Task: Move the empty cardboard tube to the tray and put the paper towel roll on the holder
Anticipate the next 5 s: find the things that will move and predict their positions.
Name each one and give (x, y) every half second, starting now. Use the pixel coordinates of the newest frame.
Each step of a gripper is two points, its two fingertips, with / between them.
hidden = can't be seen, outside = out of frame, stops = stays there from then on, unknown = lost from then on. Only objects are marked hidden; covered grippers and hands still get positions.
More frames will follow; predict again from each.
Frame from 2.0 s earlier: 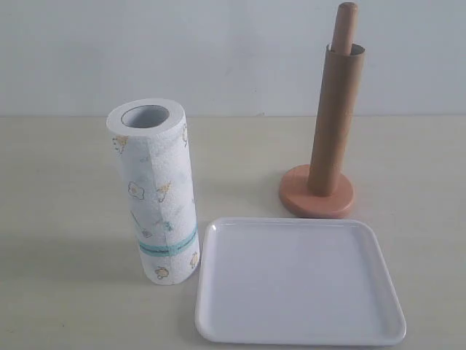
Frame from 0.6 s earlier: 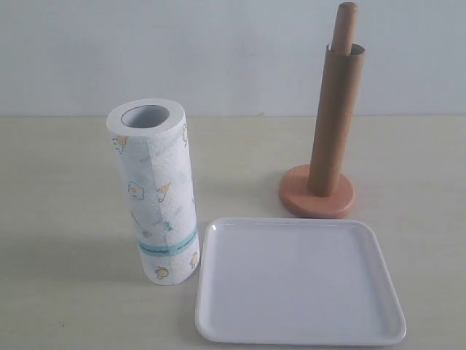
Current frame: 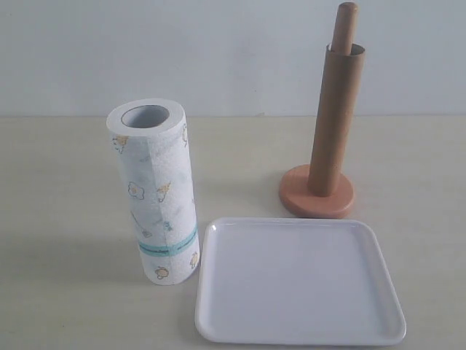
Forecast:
brown cardboard tube: (335, 120) (335, 120) (335, 120) (335, 120) (335, 120) (335, 120) (334, 121) (332, 122) (330, 116) (343, 77) (351, 40)
robot's right gripper: outside outside (442, 102)/(443, 102) (364, 137)/(371, 134) (340, 117)/(381, 104) (321, 93)/(363, 80) (319, 83)/(359, 75) (315, 84)/(344, 79) (310, 80)/(339, 69) (325, 31)/(358, 22) outside

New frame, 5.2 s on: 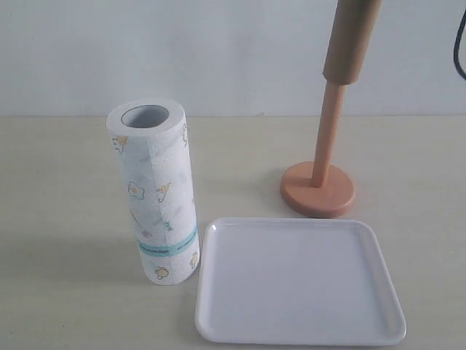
brown cardboard tube: (354, 26) hidden hidden hidden (442, 94) (412, 197) (345, 182) (293, 162) hidden (347, 222) (322, 242)
robot's right gripper: outside outside outside outside outside (377, 155)/(415, 128) (311, 143)/(342, 122) (255, 126)/(285, 75) (299, 201)/(310, 151) (282, 241)/(284, 198) (265, 262)/(267, 223)

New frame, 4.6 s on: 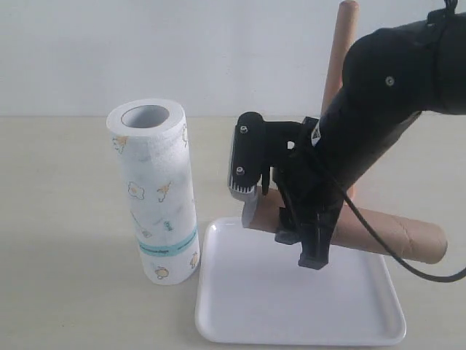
brown cardboard tube: (344, 226) (317, 246) (316, 258) (314, 269) (314, 276) stops
robot's right gripper: (281, 241)/(282, 199) (257, 257)/(261, 218) (251, 254)/(260, 216) (255, 263)/(269, 213) (269, 217)/(269, 215) (297, 178)/(297, 178) (434, 130)/(435, 130) outside outside outside outside

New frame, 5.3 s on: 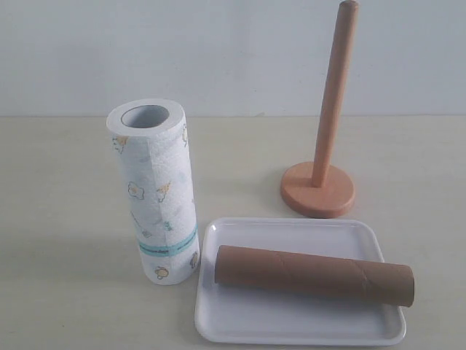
robot's left gripper: outside outside outside outside outside outside outside (40, 166)/(44, 168) (48, 173)/(53, 176) (39, 153)/(87, 197) (52, 170)/(103, 218)

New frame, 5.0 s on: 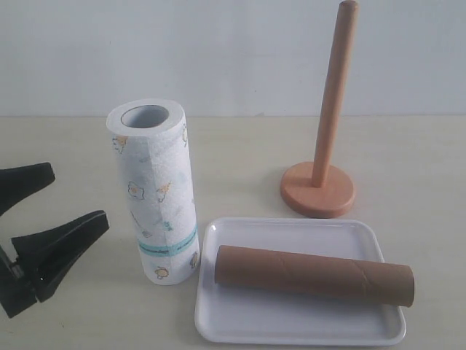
printed white paper towel roll: (157, 190) (158, 190) (160, 190) (159, 190) (158, 190) (160, 192) (153, 174) (144, 89) (220, 41) (254, 27) (288, 14)
robot's left gripper: (52, 170)/(103, 218) (91, 193)/(132, 236) (127, 153)/(164, 202) (143, 151)/(178, 193) (169, 150)/(198, 189) (174, 154)/(196, 183) (171, 144)/(194, 172) (152, 37)/(184, 65) outside outside outside

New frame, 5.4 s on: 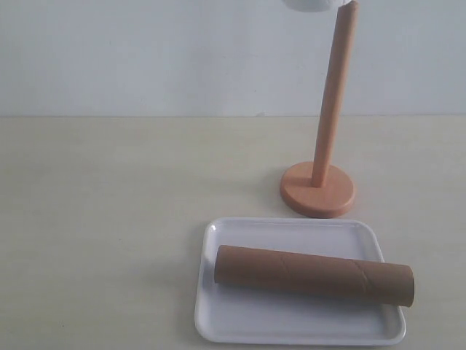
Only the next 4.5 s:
printed white paper towel roll: (315, 3) (335, 4) hidden (340, 2) (340, 4) (343, 7) (344, 12) (346, 16) (349, 19) (352, 22)

